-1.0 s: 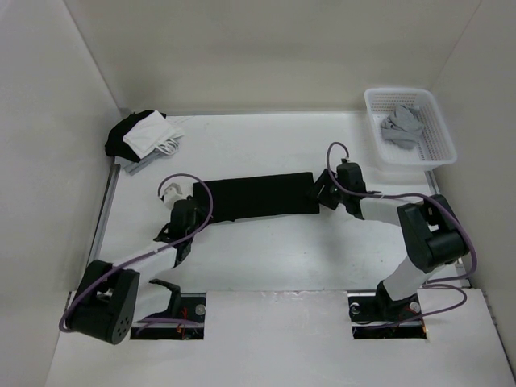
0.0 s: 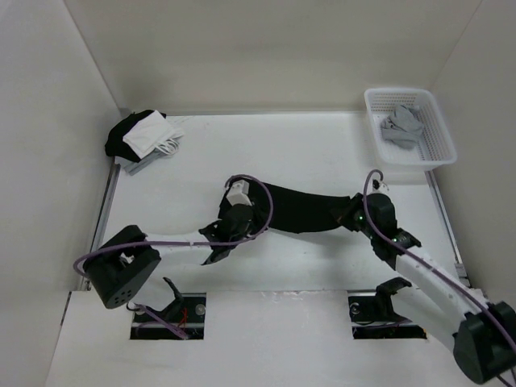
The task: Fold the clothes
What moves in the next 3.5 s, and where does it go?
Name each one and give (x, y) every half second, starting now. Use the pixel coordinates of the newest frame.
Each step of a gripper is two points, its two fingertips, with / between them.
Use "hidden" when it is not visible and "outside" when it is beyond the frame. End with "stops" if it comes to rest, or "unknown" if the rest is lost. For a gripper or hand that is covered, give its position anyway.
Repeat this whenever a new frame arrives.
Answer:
black garment: (284, 208) (275, 207) (262, 205) stops
robot's left gripper: (268, 215)/(272, 214) (242, 211)/(245, 209) (214, 210)/(217, 207) (229, 212)/(234, 209) (233, 208)/(238, 205) (225, 201)/(230, 197) (197, 201)/(211, 194) (187, 214)/(202, 204)
robot's right gripper: (331, 210)/(331, 210) (302, 204)/(302, 204) (239, 189)/(246, 188) (261, 187)/(261, 187) (274, 207)/(274, 207) (271, 199)/(277, 200) (300, 182)/(314, 184) (317, 182)/(331, 188)

